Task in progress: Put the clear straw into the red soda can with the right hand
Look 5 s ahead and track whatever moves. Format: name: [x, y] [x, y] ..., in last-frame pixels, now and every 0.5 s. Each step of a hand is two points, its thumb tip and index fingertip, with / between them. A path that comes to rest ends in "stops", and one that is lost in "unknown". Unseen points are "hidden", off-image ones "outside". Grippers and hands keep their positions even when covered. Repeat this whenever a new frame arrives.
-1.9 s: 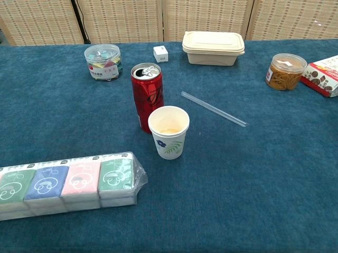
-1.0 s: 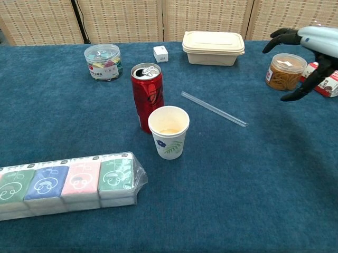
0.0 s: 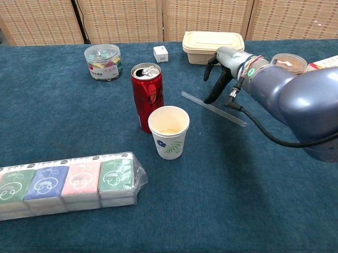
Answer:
clear plastic straw: [214, 109] [214, 109] [214, 108] [215, 107] [217, 103] [212, 96] [211, 63] [214, 23] [192, 4] [151, 4] [125, 11]
right robot hand: [205, 102]/[205, 80] [196, 103]/[199, 86] [193, 100]/[196, 89] [193, 101]/[196, 93] [194, 102]/[196, 95] [189, 96]/[191, 89] [190, 58]/[192, 52] outside outside outside outside

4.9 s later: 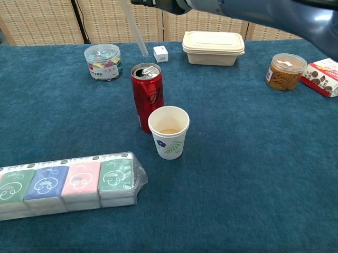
clear plastic straw: [127, 11] [118, 11] [109, 15] [101, 23] [103, 21] [107, 20] [111, 22] [114, 26] [116, 31] [119, 37] [122, 44]
right robot hand: outside outside outside outside outside outside outside outside [92, 3]/[96, 0] [97, 11]/[101, 7] [106, 25]/[109, 19]

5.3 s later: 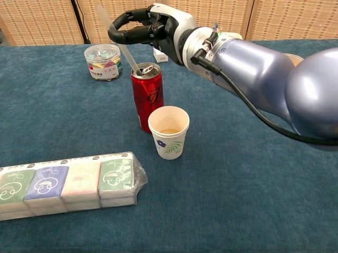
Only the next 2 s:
clear plastic straw: [125, 50] [126, 57] [127, 61] [140, 74] [140, 80]
right robot hand: [109, 34]/[112, 28] [112, 47]/[115, 41] [115, 52]/[118, 44] [115, 47]/[113, 40] [152, 49]/[153, 15]

